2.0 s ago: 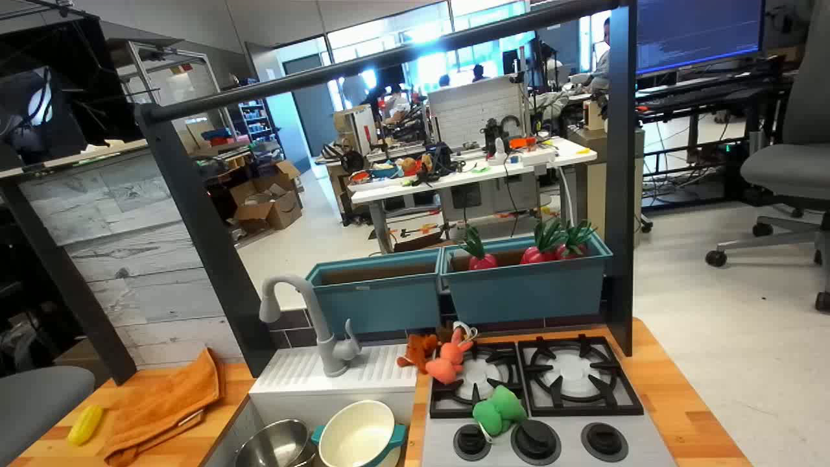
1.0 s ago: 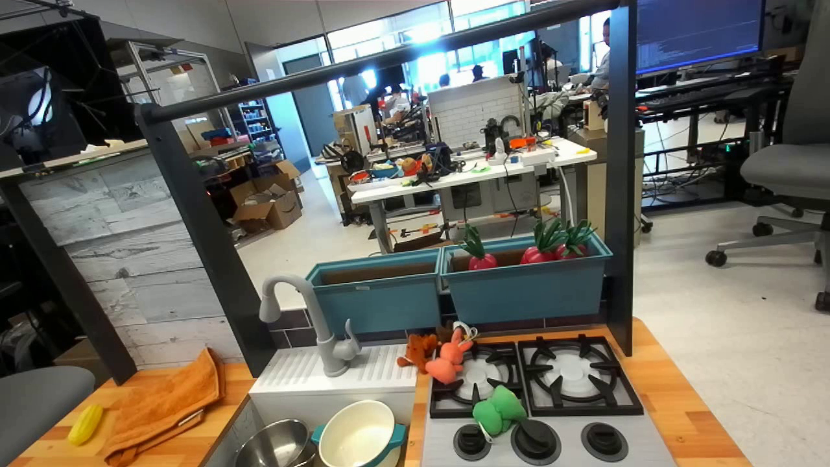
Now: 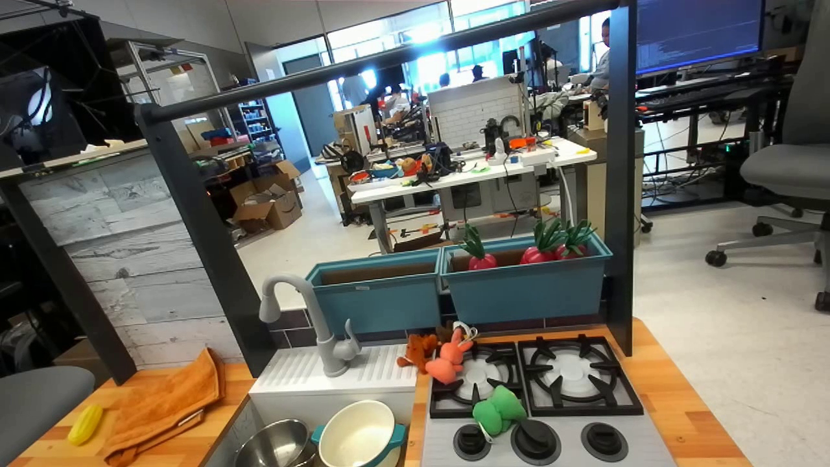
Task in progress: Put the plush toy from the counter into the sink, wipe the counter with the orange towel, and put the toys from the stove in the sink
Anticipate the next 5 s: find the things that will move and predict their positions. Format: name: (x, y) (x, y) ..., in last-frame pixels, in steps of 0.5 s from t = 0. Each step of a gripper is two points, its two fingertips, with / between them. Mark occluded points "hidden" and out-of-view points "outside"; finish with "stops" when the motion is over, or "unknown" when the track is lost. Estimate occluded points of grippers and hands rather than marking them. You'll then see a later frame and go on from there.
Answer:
gripper: outside outside outside (57, 273)/outside (60, 292)/outside (61, 296)/outside (77, 391)/(9, 399) (78, 384)/(10, 392) (72, 380)/(8, 383) (76, 421)/(24, 425) (94, 416)/(36, 429)

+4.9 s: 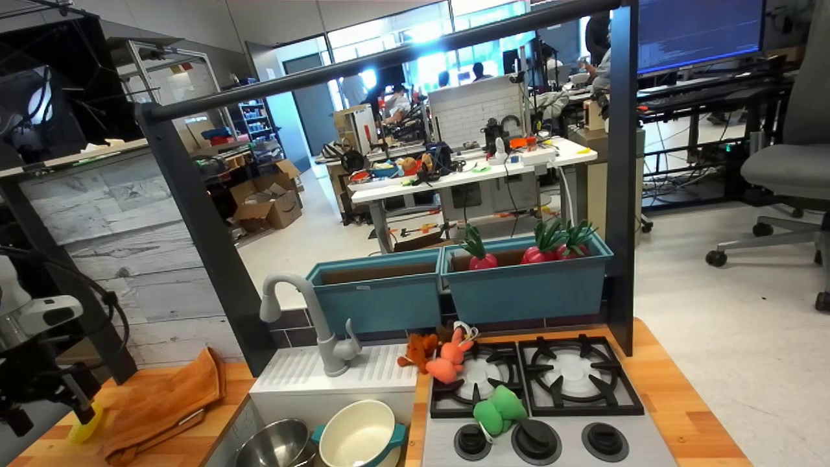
yellow toy corn: (86, 424) (86, 424) (86, 424) (86, 424) (85, 424) (86, 418) (98, 385) (197, 399) (271, 433) (285, 445) (281, 450)
gripper: (86, 421)/(29, 432) (125, 385)/(69, 405) (121, 388)/(65, 406) (106, 402)/(50, 421) (112, 415)/(63, 432) (98, 417)/(78, 423) (111, 379)/(94, 385) (217, 392)/(205, 395) (297, 428)/(288, 426) (305, 430)/(297, 425) (280, 432)/(268, 423)

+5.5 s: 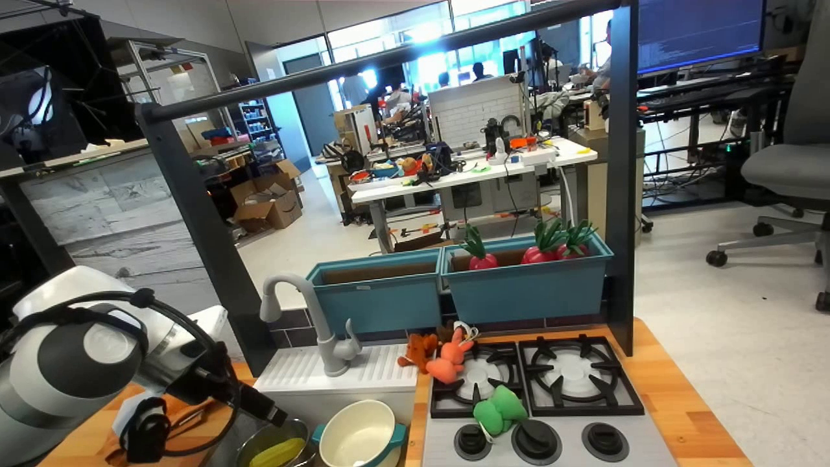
orange towel: (163, 407) (163, 407) (163, 407) (163, 407) (163, 408) (158, 415) (155, 416) (138, 417) (105, 417) (133, 408) (178, 411)
gripper: (282, 421)/(258, 409) (273, 411)/(243, 410) (250, 391)/(213, 395) (194, 369)/(151, 368) (179, 387)/(137, 384) (176, 432)/(133, 428) (170, 439)/(126, 436) (165, 441)/(121, 439) (126, 432)/(77, 448) (148, 423)/(107, 434) (223, 419)/(191, 422)

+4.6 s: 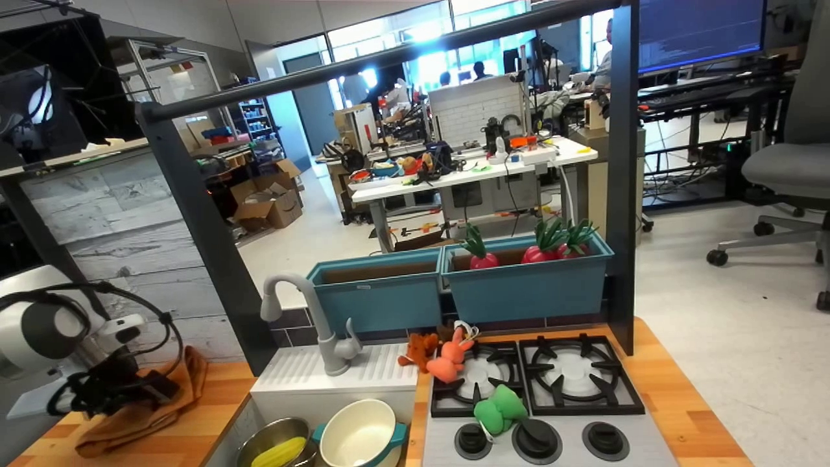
orange towel: (147, 405) (185, 412) (184, 416) (173, 418) (162, 420) (152, 418) (142, 415) (174, 416) (215, 419) stops
gripper: (167, 418)/(129, 427) (220, 422)/(189, 425) (137, 449)/(94, 454) (86, 462)/(38, 466) (162, 449)/(128, 447) (192, 446)/(160, 442) (155, 439)/(119, 435) (186, 437)/(158, 429) (221, 443)/(191, 441) (221, 436)/(187, 445) (221, 436)/(196, 443)

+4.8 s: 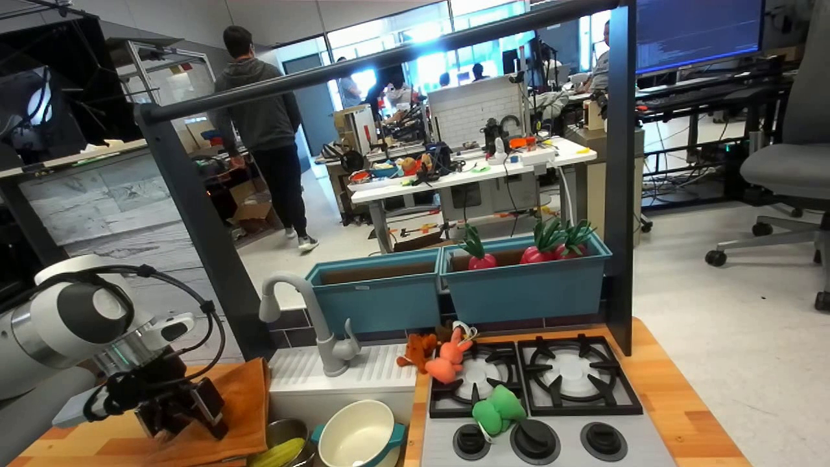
orange towel: (213, 416) (214, 416) (164, 417) (110, 417) (75, 418) (89, 419) (103, 421) (120, 420) (140, 415) (167, 413) (169, 422)
gripper: (221, 436)/(194, 444) (220, 435)/(200, 441) (123, 419)/(116, 420) (31, 425)/(22, 425) (69, 419)/(61, 420) (98, 410)/(90, 411) (114, 416)/(91, 422) (133, 447)/(89, 450) (89, 466)/outside (224, 420)/(193, 419) (211, 436)/(181, 441)

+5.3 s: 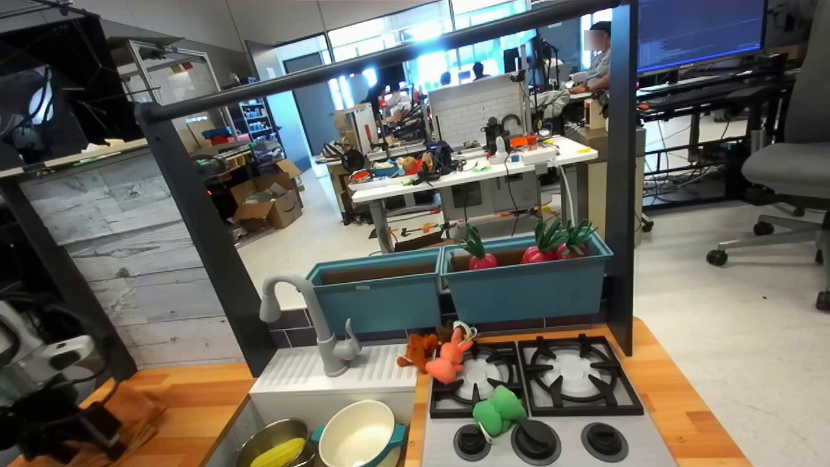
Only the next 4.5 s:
orange towel: (100, 435) (106, 428) (166, 410) (183, 405) (180, 407) (177, 409) (175, 411) (174, 412) (159, 417) (100, 431)
gripper: (117, 455)/(78, 465) (107, 460)/outside (219, 422)/(195, 419) (125, 438)/(94, 429) (125, 445)/(93, 437) (208, 419)/(183, 414) outside (152, 441)/(120, 445) (182, 422)/(152, 424) outside

